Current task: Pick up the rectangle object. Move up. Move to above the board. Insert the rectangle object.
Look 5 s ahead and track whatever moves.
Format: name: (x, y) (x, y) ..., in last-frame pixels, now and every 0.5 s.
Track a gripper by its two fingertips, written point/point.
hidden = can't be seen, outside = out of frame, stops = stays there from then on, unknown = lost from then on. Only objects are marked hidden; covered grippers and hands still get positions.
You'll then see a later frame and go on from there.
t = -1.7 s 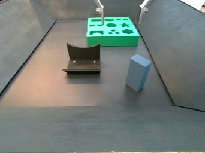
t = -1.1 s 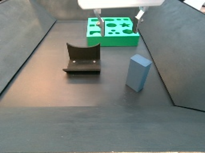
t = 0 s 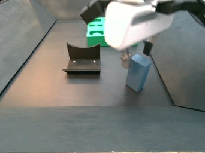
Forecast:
blue rectangular block: (139, 73) (140, 73) (141, 73) (143, 70) (147, 61) (157, 48) (169, 30) (174, 13) (152, 5) (136, 1) hidden
gripper: (127, 67)/(145, 56) (134, 70)/(141, 65) (137, 69)/(144, 63) (140, 69)/(147, 63) (142, 57)/(150, 52) (155, 44)/(161, 39) (169, 25)/(175, 20) outside outside outside outside

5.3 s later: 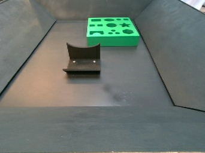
blue rectangular block: hidden hidden hidden hidden (104, 1) (102, 2) (100, 3) (98, 5) (97, 8) (96, 10) (95, 12)
gripper: outside outside outside outside outside outside outside outside (97, 1)/(98, 2) (97, 3)/(97, 5) (95, 7)/(96, 9)

